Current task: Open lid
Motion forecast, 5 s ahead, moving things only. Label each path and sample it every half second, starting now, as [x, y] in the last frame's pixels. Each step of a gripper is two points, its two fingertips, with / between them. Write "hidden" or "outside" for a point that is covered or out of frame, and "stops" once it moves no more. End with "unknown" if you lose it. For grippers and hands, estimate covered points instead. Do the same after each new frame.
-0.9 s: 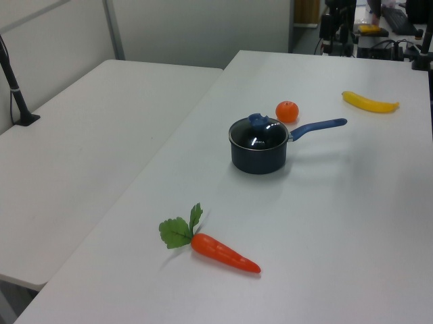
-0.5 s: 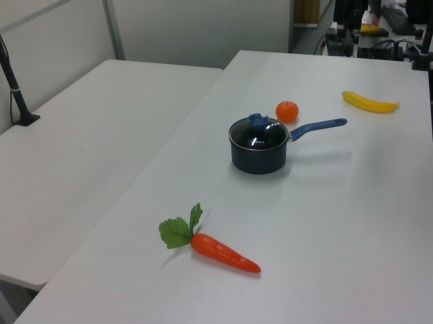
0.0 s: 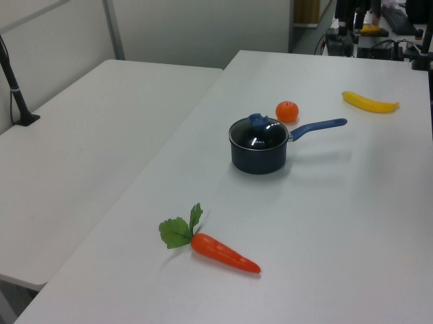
glass lid with blue knob: [258, 132] [258, 132] [258, 132] [258, 132] [258, 132] [258, 132] [257, 124] [277, 103] [308, 92] [322, 102] [325, 116]
gripper: [359, 29]/[343, 35] [357, 36]/[341, 41] [307, 69]/[289, 75] [275, 100]/[256, 108] [267, 114]/[249, 123] [264, 119]/[253, 125] [262, 116]/[252, 122] [280, 87]/[270, 92] [315, 77]/[305, 82] [327, 87]/[319, 92] [330, 104]/[322, 109]

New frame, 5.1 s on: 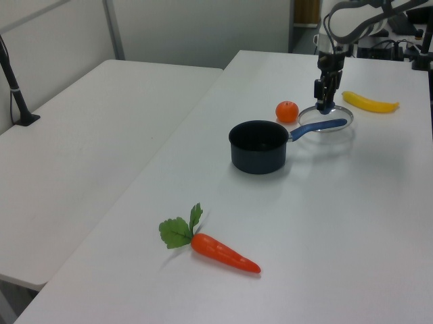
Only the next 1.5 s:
glass lid with blue knob: [325, 117] [327, 126] stops
gripper: [330, 105]/[322, 110] [332, 113]/[324, 119] [332, 114]/[325, 120] [338, 115]/[328, 125]

